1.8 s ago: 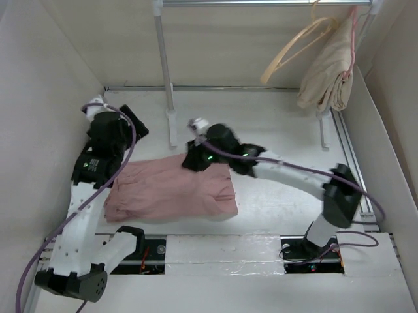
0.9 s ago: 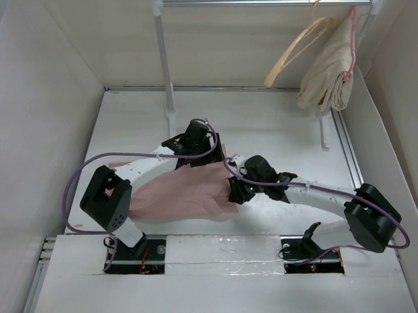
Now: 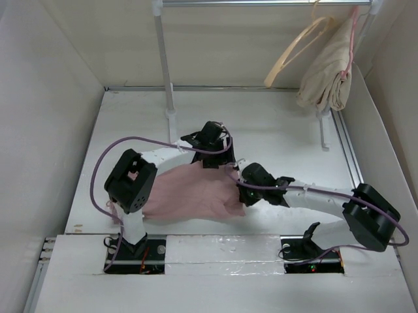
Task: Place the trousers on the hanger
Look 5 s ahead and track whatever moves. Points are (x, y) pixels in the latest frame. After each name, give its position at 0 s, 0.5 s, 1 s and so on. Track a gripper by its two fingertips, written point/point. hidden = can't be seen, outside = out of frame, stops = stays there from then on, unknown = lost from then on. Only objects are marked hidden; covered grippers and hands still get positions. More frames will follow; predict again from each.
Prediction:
light wooden hanger: (300, 44) (300, 44) (300, 44) (300, 44) (300, 44) (300, 44) (300, 44) (301, 37) (302, 46) (285, 90) (278, 140)
robot's left gripper: (218, 166)/(235, 164) (216, 160)/(233, 157) (221, 135)/(236, 132) (197, 142)/(198, 142) (180, 178)/(182, 178) (186, 149)/(188, 149) (191, 161)/(196, 160) (191, 164)/(196, 163) (193, 154)/(204, 153) (210, 109)/(223, 109) (253, 138)/(269, 140)
robot's right gripper: (240, 200)/(240, 200) (235, 211)/(238, 208) (227, 202)/(227, 202) (217, 215)/(217, 215) (220, 196)/(224, 191) (265, 76)/(284, 72) (271, 53)/(288, 60) (275, 50)/(275, 51) (279, 61)/(279, 61) (269, 106)/(269, 106) (265, 170)/(265, 170)

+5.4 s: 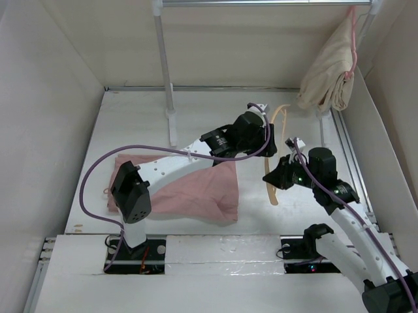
pink trousers: (176, 185) (176, 185) (176, 185) (176, 185) (176, 185) (176, 185) (178, 185) (200, 179) (210, 178) (224, 169) (243, 152)
light wooden hanger: (274, 149) (270, 154) (260, 171) (249, 182) (242, 183) (237, 183) (236, 184) (224, 184) (213, 185) (217, 170) (238, 141)
robot's left gripper: (263, 148)/(276, 150) (264, 148)/(270, 148) (255, 163)/(258, 163) (243, 177)/(246, 176) (234, 180)/(237, 179) (231, 179)/(233, 178) (231, 181)/(234, 180) (218, 181)/(221, 180) (202, 180)/(204, 180) (215, 158)/(218, 157) (241, 122)/(244, 121)
robot's right gripper: (263, 177)/(263, 177) (261, 180)/(262, 180) (264, 188)/(270, 184) (258, 190)/(258, 190) (239, 186)/(241, 185) (229, 191)/(237, 188) (228, 192)/(228, 192) (252, 173)/(252, 173) (268, 175)/(268, 175) (265, 174)/(274, 173) (253, 154)/(260, 147)

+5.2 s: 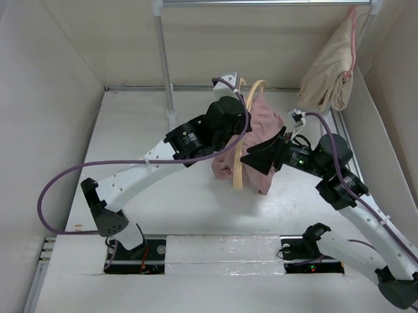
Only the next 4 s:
pink trousers: (251, 145) (240, 155) (250, 134) (275, 92) (289, 68) (290, 70) (292, 73) (286, 77) (289, 83)
light wooden hanger: (246, 129) (246, 136) (250, 121) (277, 67) (298, 42) (301, 39) (301, 47) (298, 46) (302, 52)
robot's left gripper: (246, 115)/(250, 115) (248, 121)/(252, 121) (234, 111)/(257, 110) (185, 113)/(208, 109) (176, 147)/(196, 143) (181, 150)/(202, 146) (181, 152)/(202, 148) (180, 147)/(205, 143) (167, 145)/(193, 140)
robot's right gripper: (241, 155)/(247, 148) (226, 148)/(227, 148) (231, 141)/(231, 141) (257, 77)/(257, 77) (280, 46)/(280, 46) (285, 40)/(285, 40) (285, 49)/(285, 49) (305, 33)/(314, 41) (293, 141)/(312, 134)

